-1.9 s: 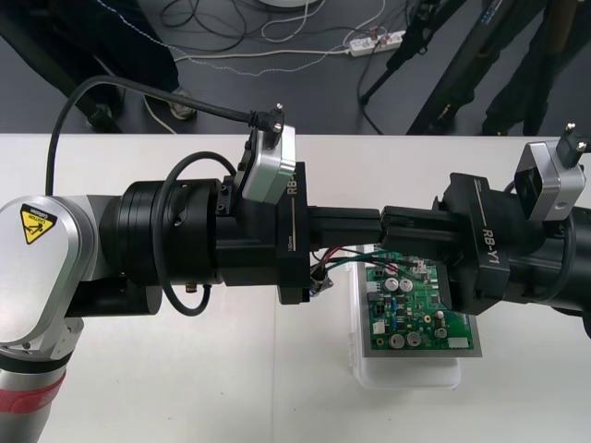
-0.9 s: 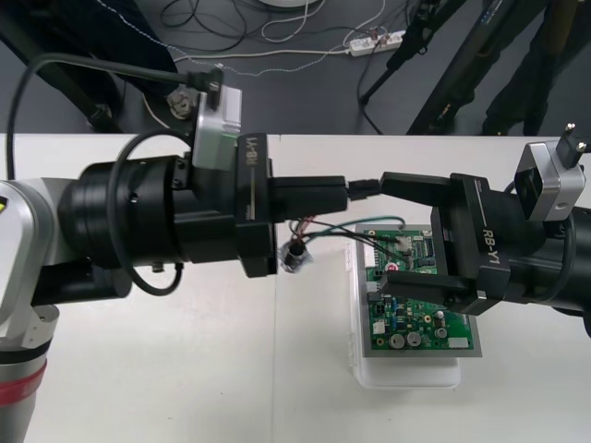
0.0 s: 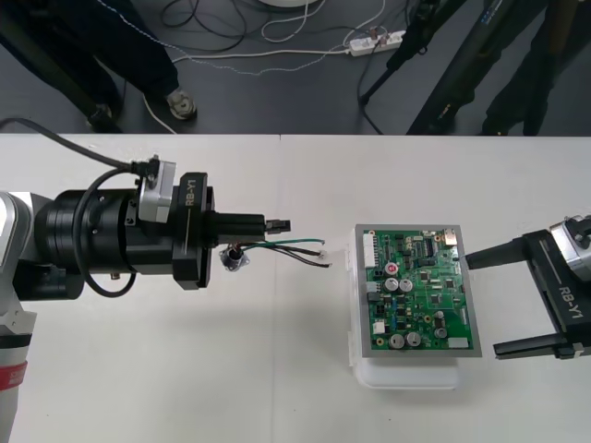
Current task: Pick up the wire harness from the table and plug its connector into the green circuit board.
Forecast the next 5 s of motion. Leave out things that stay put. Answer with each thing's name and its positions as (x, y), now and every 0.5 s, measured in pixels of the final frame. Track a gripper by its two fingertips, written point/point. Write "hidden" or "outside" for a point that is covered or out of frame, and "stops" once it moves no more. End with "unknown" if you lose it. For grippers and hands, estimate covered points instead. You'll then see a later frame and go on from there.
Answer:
wire harness with black connector: (269, 247) (259, 272) (268, 299) (277, 326) (298, 317) (310, 308) (319, 304) (320, 303) (322, 303) stops
robot's left gripper: (260, 236)/(260, 234) (248, 259)/(249, 258) (261, 298)/(261, 297) (274, 321)/(274, 319) (299, 311)/(299, 309) (316, 302)/(316, 301) (323, 295)/(324, 294) (324, 294)/(324, 293) (329, 292)/(329, 291) (332, 294)/(332, 293) (337, 300)/(337, 298)
robot's right gripper: (492, 340)/(468, 263) (515, 316)/(504, 249) (521, 325)/(513, 262) (517, 328)/(509, 267) (508, 336)/(498, 276) (494, 342)/(480, 282) (480, 331)/(467, 273) (478, 332)/(464, 274) (474, 334)/(462, 276) stops

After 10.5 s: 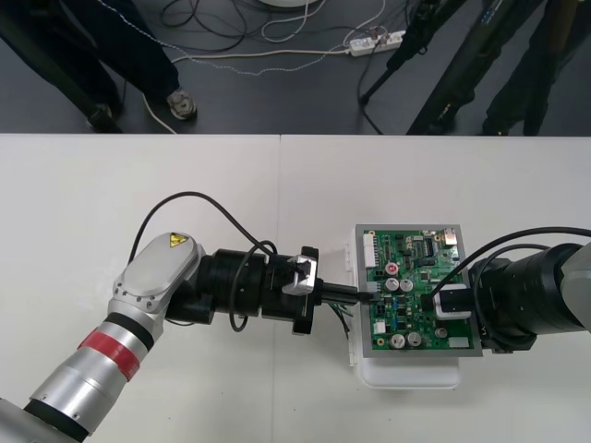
robot's left gripper: (351, 304)/(351, 302) (352, 304)/(352, 302) (351, 325)/(354, 276) (310, 320)/(312, 260) (238, 323)/(246, 263) (173, 312)/(189, 245) (131, 300)/(156, 226) (98, 303)/(131, 226) (88, 320)/(122, 242) (86, 325)/(119, 249) (86, 325)/(119, 249)
robot's right gripper: (473, 336)/(462, 277) (474, 336)/(462, 277) (474, 336)/(463, 277) (497, 328)/(480, 269) (536, 304)/(518, 242) (532, 296)/(517, 227) (559, 310)/(538, 236) (583, 290)/(567, 213) (585, 288)/(571, 212) (583, 295)/(567, 220) (578, 305)/(560, 230)

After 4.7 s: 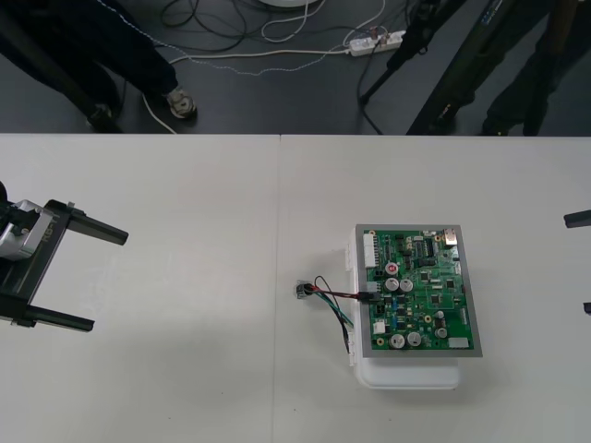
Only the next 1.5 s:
robot's right gripper: (581, 299)/(564, 224) (576, 307)/(557, 233) (572, 313)/(553, 238) (572, 313)/(553, 239)

